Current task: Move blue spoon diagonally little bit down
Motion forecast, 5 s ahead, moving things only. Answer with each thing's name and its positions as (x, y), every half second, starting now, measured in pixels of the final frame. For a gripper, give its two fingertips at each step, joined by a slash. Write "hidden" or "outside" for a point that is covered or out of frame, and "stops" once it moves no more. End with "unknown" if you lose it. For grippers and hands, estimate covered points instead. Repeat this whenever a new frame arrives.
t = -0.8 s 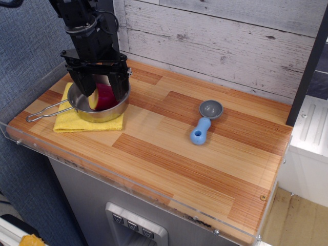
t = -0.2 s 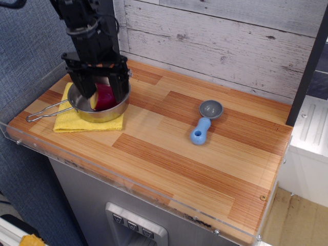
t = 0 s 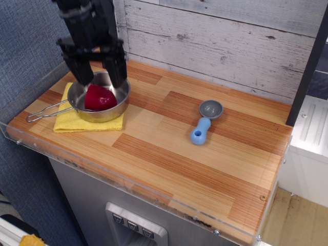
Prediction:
blue spoon with gray scoop: (206, 122) (206, 122) (206, 122) (206, 122) (205, 122) (204, 121) (196, 121) (187, 91) (199, 116) (220, 162) (228, 169)
black robot gripper: (85, 85)/(117, 87) (123, 85)/(159, 94) (155, 93)/(193, 104) (177, 111)/(215, 121) (177, 122)/(213, 133) (171, 131)/(206, 144) (171, 138)/(196, 147) (162, 114)/(183, 121) (170, 142)/(195, 152) (188, 185)/(213, 199) (198, 192)/(222, 205)

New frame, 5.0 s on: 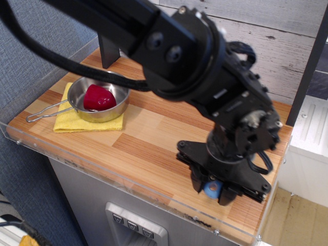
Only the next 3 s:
blue spoon with gray scoop: (228, 169) (207, 161) (213, 163) (219, 165) (221, 168) (221, 171) (222, 173)
black robot gripper: (198, 192)/(222, 205) (181, 182)/(205, 192) (188, 184)/(211, 193) (195, 186)/(218, 195) (190, 177)/(219, 187) (181, 164)/(220, 177) (176, 157)/(220, 171)

